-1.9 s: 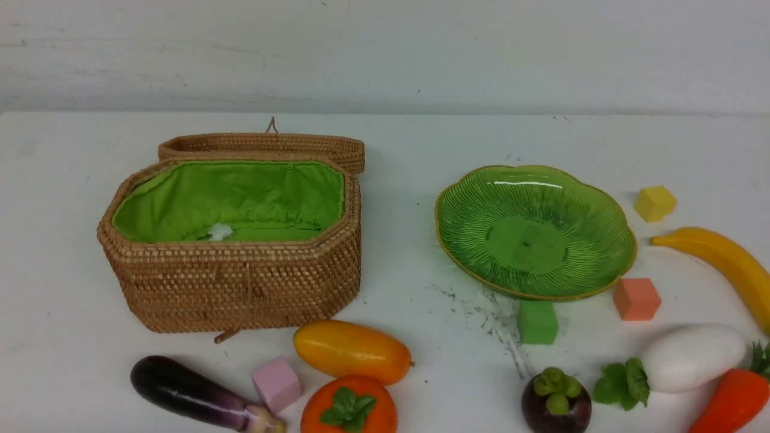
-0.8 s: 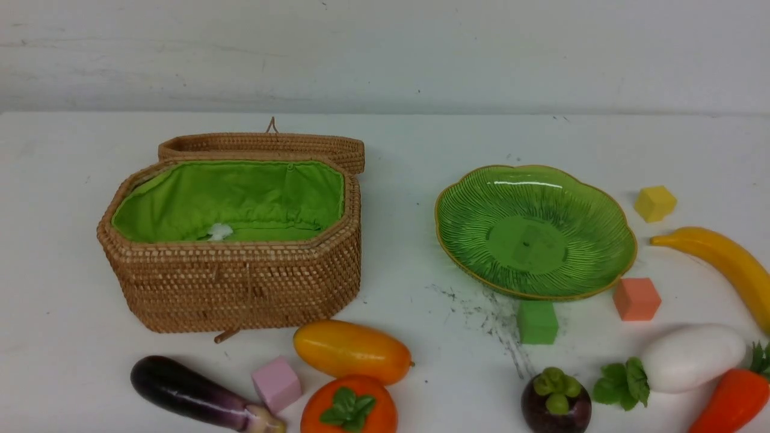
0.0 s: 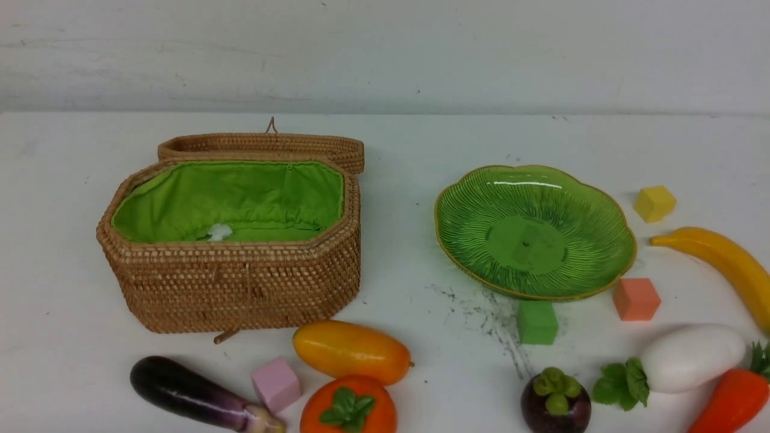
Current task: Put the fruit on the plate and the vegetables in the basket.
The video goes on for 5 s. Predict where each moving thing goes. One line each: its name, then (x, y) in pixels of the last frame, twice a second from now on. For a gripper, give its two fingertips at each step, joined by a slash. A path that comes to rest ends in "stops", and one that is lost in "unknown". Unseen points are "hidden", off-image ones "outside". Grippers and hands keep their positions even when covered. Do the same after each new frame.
purple eggplant: (200, 396) (200, 396) (200, 396) (200, 396) (200, 396) (191, 401) (200, 332) (214, 245) (229, 158) hidden hidden
robot's left gripper: outside outside outside (38, 303)/(70, 292) (109, 404)/(153, 382) (147, 403)/(202, 363) (150, 399)/(191, 369) (133, 221)/(164, 178) (203, 170)/(229, 132) (155, 151)/(209, 112) (212, 284)/(264, 282)

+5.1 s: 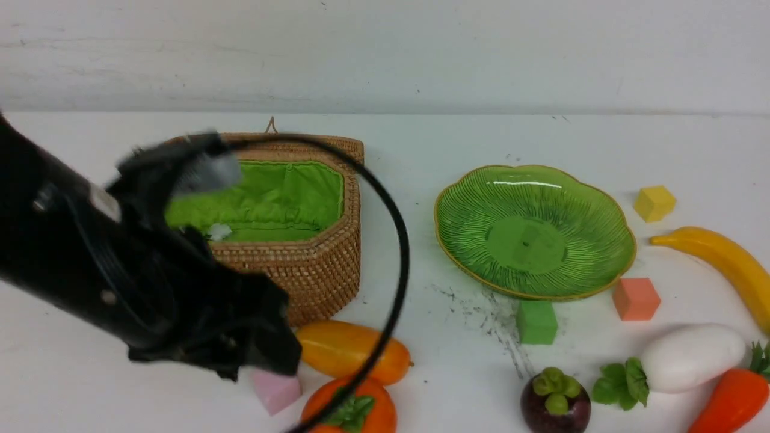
orange persimmon: (349, 415) (349, 415) (355, 414) (356, 411) (358, 400) (403, 343) (482, 221) (487, 217) (507, 226) (496, 188) (516, 231)
yellow-orange mango: (351, 352) (351, 352) (351, 353) (351, 354) (350, 356) (348, 362) (346, 368) (337, 375) stops
robot's left gripper: (237, 348)/(289, 350) (286, 407)/(340, 410) (307, 428)/(360, 420) (313, 427)/(362, 419) (300, 408)/(351, 402) (348, 335)/(399, 326) (464, 186)/(505, 175) (452, 220)/(488, 208) (460, 226)/(494, 215) (417, 172)/(462, 163) (269, 215)/(328, 208)

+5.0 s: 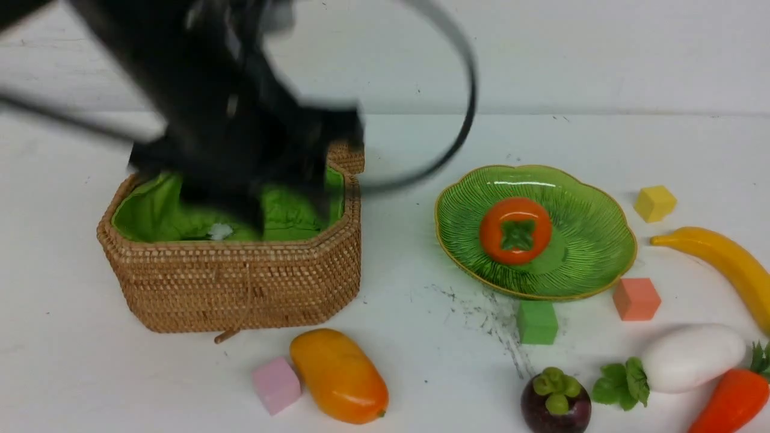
orange persimmon: (516, 231) (514, 195) (517, 220) (507, 204) (506, 213) stops
yellow-orange mango: (338, 375) (338, 375) (342, 373) (328, 376) (325, 373) (389, 367) (514, 265) (509, 235) (517, 253) (517, 267) (517, 267)
robot's left gripper: (269, 215)/(328, 208) (311, 385)/(358, 363) (318, 394)/(368, 366) (314, 408)/(369, 380) (315, 405)/(365, 379) (376, 401)/(430, 372) (499, 301)/(559, 286) (498, 258)/(542, 234) (498, 264)/(548, 236) (461, 216)/(487, 212) (347, 111)/(347, 111)

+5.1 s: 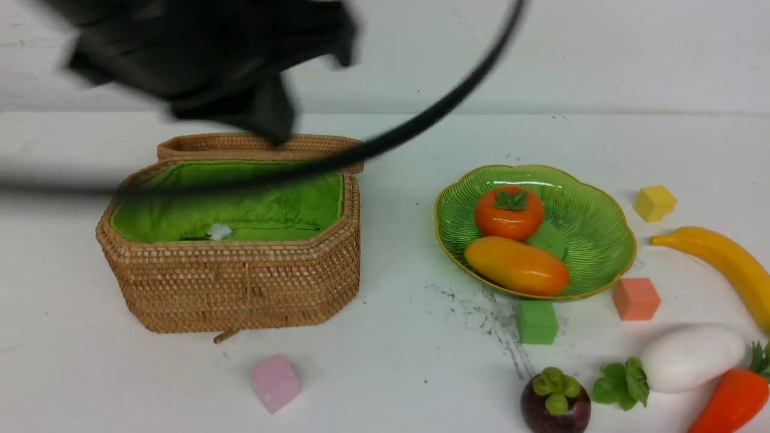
robot's left gripper: (270, 132)/(270, 132) outside outside outside outside outside outside stops

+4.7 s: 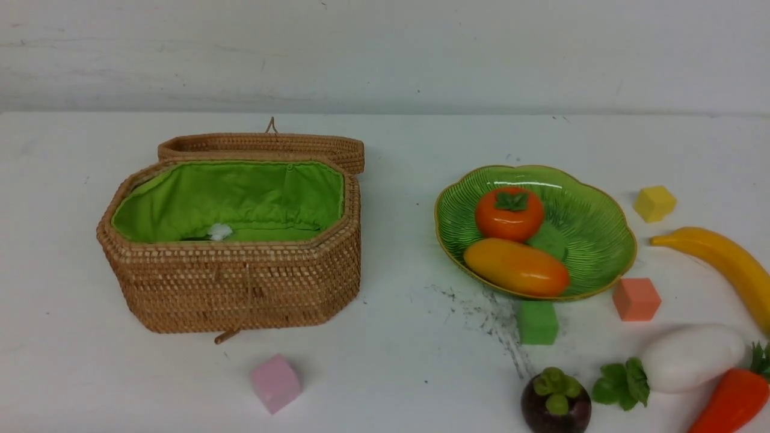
orange carrot: (731, 401) (731, 401) (731, 401) (733, 401) (738, 402) (745, 404) (753, 407) hidden (642, 112) (508, 128) (380, 135)
robot's right gripper: outside outside outside (740, 425)/outside (690, 426)/outside outside outside (758, 414)/outside (698, 222)/(733, 228) (472, 179)/(498, 173) (385, 193)/(408, 180)

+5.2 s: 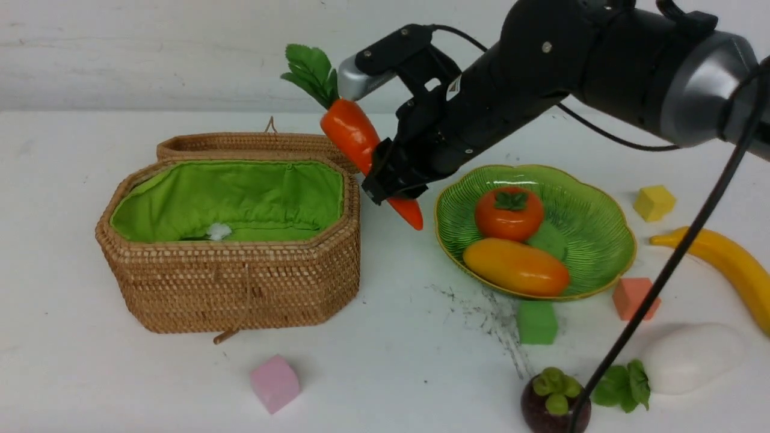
orange carrot: (354, 132) (263, 158) (233, 207) (237, 233) stops
white radish: (677, 364) (677, 364) (677, 364) (677, 364) (677, 364) (677, 364) (679, 366) (687, 374) (710, 378) (715, 201) (442, 160)
robot's right gripper: (368, 191)/(387, 174) (294, 164)/(308, 141) (259, 214)/(281, 175) (471, 80)/(524, 47) (692, 236)/(753, 243) (653, 337)/(705, 368) (702, 328)/(752, 365) (668, 354)/(718, 393) (680, 363)/(731, 393) (658, 153)/(706, 174) (378, 139)/(418, 126)

